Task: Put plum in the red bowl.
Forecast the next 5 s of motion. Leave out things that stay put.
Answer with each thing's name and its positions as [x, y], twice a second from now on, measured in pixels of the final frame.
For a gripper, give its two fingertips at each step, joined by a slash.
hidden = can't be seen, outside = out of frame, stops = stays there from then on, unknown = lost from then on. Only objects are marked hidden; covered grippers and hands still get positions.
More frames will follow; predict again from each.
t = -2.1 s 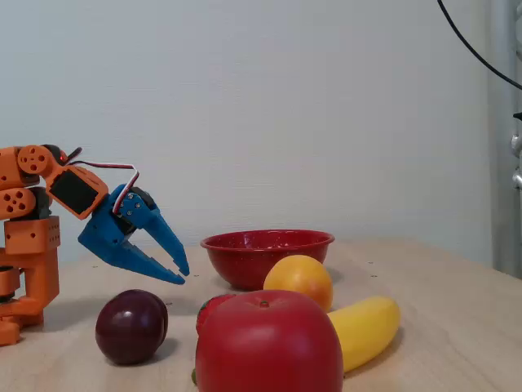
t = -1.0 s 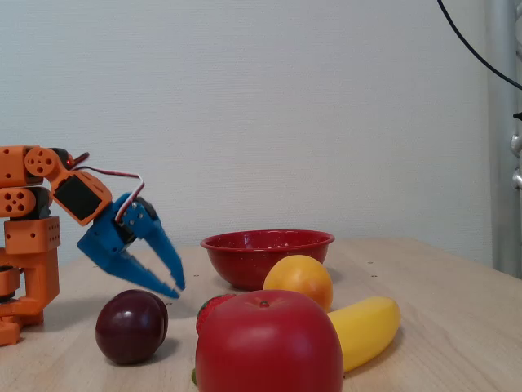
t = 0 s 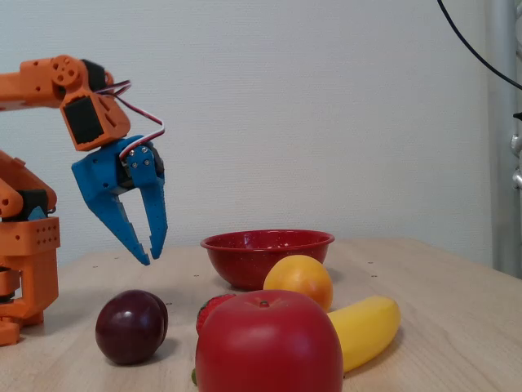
blue gripper: [148, 264]/[156, 258] [108, 278]/[117, 274] [82, 285]/[158, 275] [64, 297]/[178, 266] [69, 319]/[188, 278] [75, 334]/[195, 291] [76, 345]/[196, 304] [85, 350]/[202, 309] [88, 351]/[195, 318] [88, 351]/[186, 325] [88, 351]/[178, 330]

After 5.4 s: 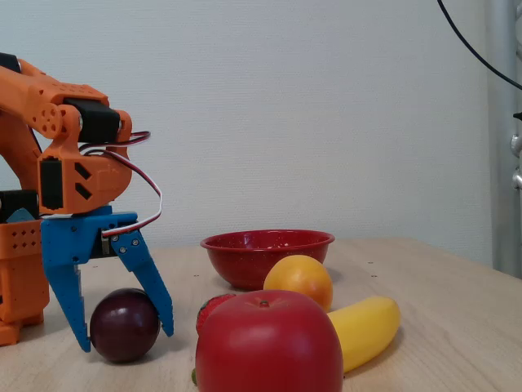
dark purple plum: [125, 325] [146, 249] [182, 183] [230, 146] [247, 180] [260, 228] [280, 253] [291, 256] [283, 258] [270, 260] [276, 260]
blue gripper: [88, 351]/[170, 335] [112, 273]/[190, 259] [155, 205]/[220, 188] [218, 170]/[260, 141] [239, 201]/[270, 174] [249, 241]/[278, 215] [260, 240]/[290, 213] [260, 211]/[281, 189] [238, 183]/[248, 170] [214, 207]/[219, 198] [220, 231]/[221, 220]

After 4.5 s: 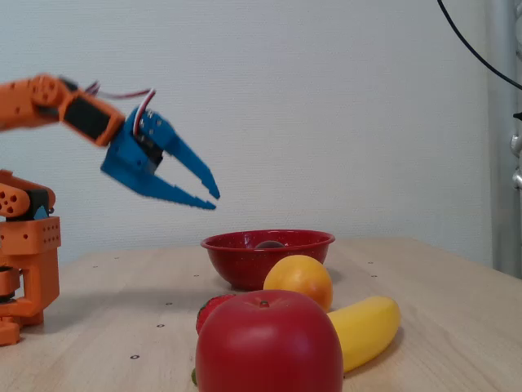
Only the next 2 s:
blue gripper: [214, 207]/[219, 198] [220, 231]/[221, 220] [192, 274]/[195, 265] [179, 289]/[184, 280] [179, 289]/[184, 280]

